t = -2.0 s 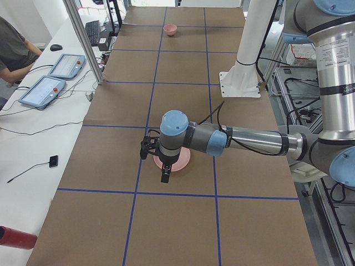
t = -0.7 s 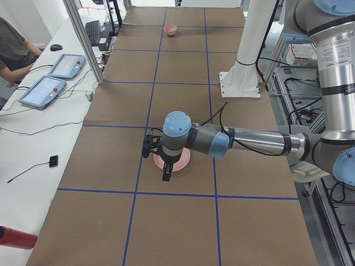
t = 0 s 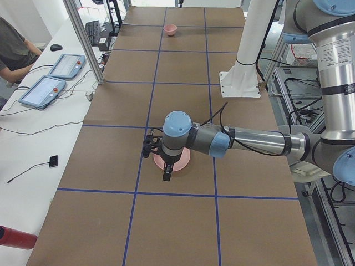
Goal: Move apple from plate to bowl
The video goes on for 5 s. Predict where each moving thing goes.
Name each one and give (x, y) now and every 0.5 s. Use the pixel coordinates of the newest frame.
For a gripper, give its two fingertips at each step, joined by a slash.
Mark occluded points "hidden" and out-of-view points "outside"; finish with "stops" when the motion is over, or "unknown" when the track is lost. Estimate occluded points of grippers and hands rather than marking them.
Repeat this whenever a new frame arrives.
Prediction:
small pink bowl: (170, 30) (170, 30) (170, 30) (170, 30) (170, 29) (169, 29) (168, 28) (161, 44) (157, 58) (153, 73) (153, 77)
robot's right gripper: (181, 10)/(180, 6) (182, 13)/(181, 9) (174, 22)/(174, 18) (173, 29)/(173, 25) (173, 31)/(172, 27) (173, 31)/(173, 29) (170, 28)/(170, 28) (163, 38)/(163, 38) (158, 61)/(158, 60) (156, 71)/(156, 71) (157, 76)/(157, 76)

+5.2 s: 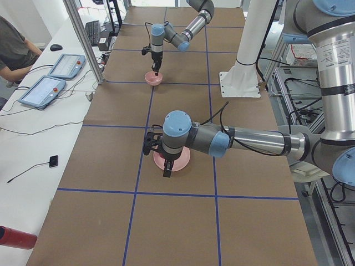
red and yellow apple: (165, 151) (165, 151) (165, 151) (165, 151) (165, 151) (165, 150) (167, 148) (168, 145) (162, 120) (156, 93) (153, 78)
robot's left gripper: (167, 173)/(170, 155) (167, 167)/(169, 149) (167, 154)/(168, 139) (159, 152)/(162, 139) (162, 158)/(164, 144) (163, 157)/(165, 144) (164, 158)/(166, 146) (166, 150)/(168, 138) (162, 110)/(163, 100) (156, 87)/(155, 78) (149, 77)/(147, 69)
robot's right gripper: (157, 77)/(157, 76) (154, 73)/(158, 69) (160, 47)/(164, 44) (166, 43)/(169, 39) (166, 43)/(169, 39) (166, 43)/(169, 39) (166, 43)/(169, 39) (166, 42)/(168, 39) (166, 40)/(168, 36) (168, 30)/(169, 26) (171, 26)/(172, 21)

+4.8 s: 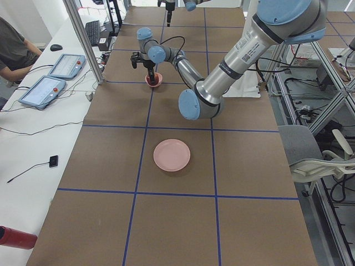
robot's left gripper: (149, 81)/(148, 73) (152, 77)/(151, 70) (154, 81)/(152, 74) (154, 81)/(152, 72) (156, 81)/(154, 71) (158, 105)/(160, 94) (154, 138)/(160, 124) (149, 162)/(158, 148) (153, 168)/(160, 153) (163, 175)/(168, 157) (163, 170)/(168, 152)
robot's right gripper: (170, 26)/(171, 22) (171, 25)/(172, 21) (171, 25)/(172, 21) (171, 25)/(172, 21) (171, 25)/(172, 21) (171, 23)/(172, 19) (172, 20)/(173, 16) (173, 15)/(173, 11) (174, 12)/(173, 8) (175, 12)/(174, 8) (177, 11)/(177, 8)

